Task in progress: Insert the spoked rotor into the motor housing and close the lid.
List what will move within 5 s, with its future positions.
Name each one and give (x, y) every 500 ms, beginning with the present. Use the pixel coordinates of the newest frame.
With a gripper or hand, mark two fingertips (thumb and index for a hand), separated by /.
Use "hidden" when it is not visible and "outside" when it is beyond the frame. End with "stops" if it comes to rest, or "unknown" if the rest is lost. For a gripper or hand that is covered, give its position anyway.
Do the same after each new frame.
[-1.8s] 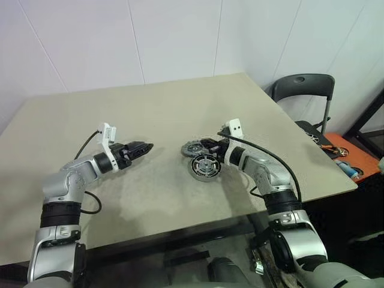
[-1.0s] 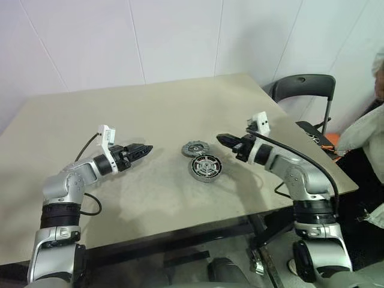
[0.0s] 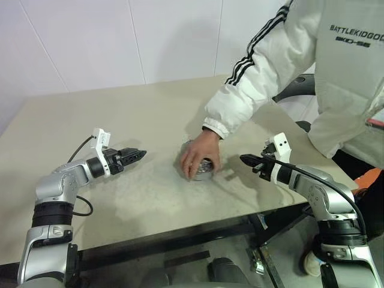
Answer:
round motor housing with spoked rotor: (201, 166) (174, 169) (145, 174) (145, 174) (145, 174) (143, 175) (139, 176) (139, 176) (137, 176) (152, 175) (168, 173)
grey round motor lid: (194, 149) (191, 154) hidden (160, 154) (160, 154) (158, 154) (154, 155) (154, 155) (154, 155) (159, 156) (164, 157)
left gripper: (147, 152)/(143, 150) (147, 152)/(143, 150) (147, 152)/(143, 150) (144, 151)/(140, 149) (138, 153)/(134, 151) (134, 159)/(130, 158) (137, 164)/(131, 161) (134, 167)/(129, 165) (134, 167)/(129, 166) (136, 166)/(132, 164) (138, 165)/(134, 163)
right gripper: (239, 158)/(241, 155) (238, 157)/(240, 154) (234, 157)/(236, 155) (210, 158)/(212, 155) (168, 162)/(169, 159) (152, 173)/(151, 168) (145, 178)/(143, 171) (146, 179)/(143, 171) (145, 179)/(143, 171) (162, 179)/(159, 171) (178, 179)/(174, 171)
human hand: (217, 172)/(192, 178) (189, 178)/(158, 177) (173, 176)/(138, 177) (250, 119)/(227, 129) outside outside outside outside outside outside outside

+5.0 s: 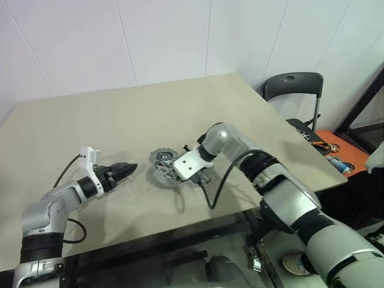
round motor housing with spoked rotor: (168, 173) (166, 187) (166, 189) (168, 189) (168, 189) (168, 189) (168, 189) (167, 186) (175, 179) (192, 178) (183, 167)
grey round motor lid: (164, 157) (164, 163) (167, 165) (170, 164) (170, 164) (170, 164) (171, 164) (176, 164) (194, 165) (214, 170) (212, 173)
left gripper: (138, 165)/(134, 163) (143, 161)/(140, 160) (143, 163)/(139, 161) (145, 158)/(141, 156) (147, 156)/(144, 154) (146, 160)/(143, 158) (145, 160)/(142, 159) (144, 160)/(141, 159) (146, 158)/(143, 157) (151, 158)/(148, 157) (151, 161)/(147, 159)
right gripper: (178, 179)/(174, 171) (193, 176)/(189, 172) (181, 164)/(179, 158) (192, 165)/(189, 153) (194, 179)/(184, 169) (188, 187)/(177, 179) (185, 185)/(174, 179) (182, 183)/(177, 178) (189, 181)/(185, 176) (203, 181)/(200, 176) (196, 173)/(192, 168)

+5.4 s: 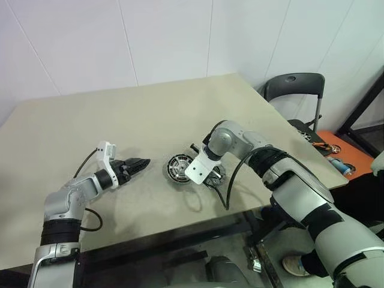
round motor housing with spoked rotor: (181, 170) (181, 178) stops
grey round motor lid: (212, 175) (214, 177) (211, 172) (212, 170) (212, 170) (210, 170) (209, 170) (210, 170) (209, 168) (210, 167) (204, 157)
left gripper: (151, 160)/(147, 158) (151, 160)/(147, 158) (151, 161)/(147, 160) (151, 159)/(148, 158) (152, 159)/(148, 157) (154, 159)/(151, 157) (155, 159)/(152, 157) (155, 161)/(151, 159) (155, 161)/(152, 159) (156, 158)/(153, 157) (158, 157)/(154, 156)
right gripper: (194, 175)/(190, 170) (196, 182)/(190, 176) (198, 179)/(192, 173) (199, 160)/(198, 154) (209, 153)/(212, 148) (217, 168)/(217, 164) (215, 179)/(214, 175) (211, 181)/(210, 176) (207, 171)/(207, 166) (208, 170)/(208, 166) (199, 163)/(200, 160)

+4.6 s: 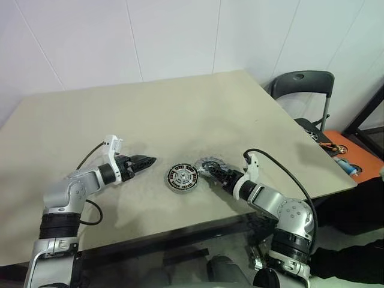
round motor housing with spoked rotor: (183, 178) (183, 178) (184, 178) (186, 179) (188, 179) (191, 179) (190, 179) (193, 182) (194, 183) (188, 184) (188, 184)
grey round motor lid: (211, 167) (203, 155) (209, 161) (204, 160) (198, 159) (194, 162) (192, 173) (195, 179) (197, 180) (193, 182) (193, 182)
right gripper: (209, 170)/(209, 167) (197, 161)/(198, 158) (206, 166)/(208, 164) (205, 165)/(206, 163) (201, 163)/(202, 160) (199, 165)/(201, 161) (202, 177)/(202, 170) (203, 187)/(203, 169) (207, 183)/(207, 169) (217, 168)/(219, 157) (232, 174)/(236, 163)

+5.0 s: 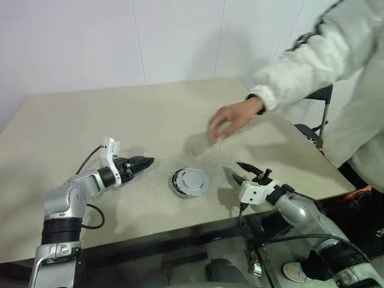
round motor housing with spoked rotor: (188, 184) (188, 184) (186, 183) (186, 183) (186, 183) (186, 183) (186, 183) (186, 183) (186, 181) (185, 179) (193, 175)
grey round motor lid: (193, 182) (193, 180) (189, 157) (190, 155) (195, 157) (194, 157) (194, 157) (194, 157) (194, 155) (193, 153) (201, 151)
right gripper: (232, 174)/(236, 163) (227, 170)/(236, 166) (226, 167)/(235, 165) (226, 167)/(235, 165) (226, 167)/(235, 164) (218, 166)/(226, 164) (208, 166)/(214, 163) (202, 165)/(206, 163) (201, 161)/(204, 159) (200, 158)/(203, 156) (207, 156)/(209, 153)
human hand: (221, 137)/(213, 142) (210, 187)/(178, 188) (206, 162)/(172, 157) (208, 161)/(170, 154) (186, 131)/(175, 143) outside outside outside outside outside outside

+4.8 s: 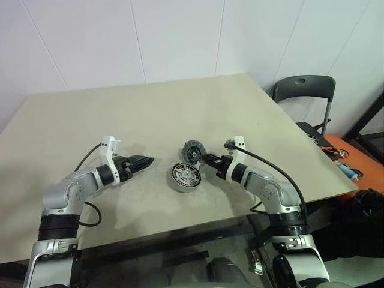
round motor housing with spoked rotor: (185, 178) (203, 170) (221, 163) (231, 159) (229, 160) stops
grey round motor lid: (194, 152) (211, 148) (228, 143) (237, 144) (232, 152) (226, 156) stops
right gripper: (201, 158)/(203, 155) (215, 154)/(218, 151) (229, 150)/(232, 146) (237, 151)/(239, 147) (232, 158)/(235, 154) (226, 165)/(231, 157) (223, 174)/(228, 162) (222, 180)/(227, 169) (203, 196)/(208, 184) (224, 153)/(232, 148) (243, 146)/(250, 142)

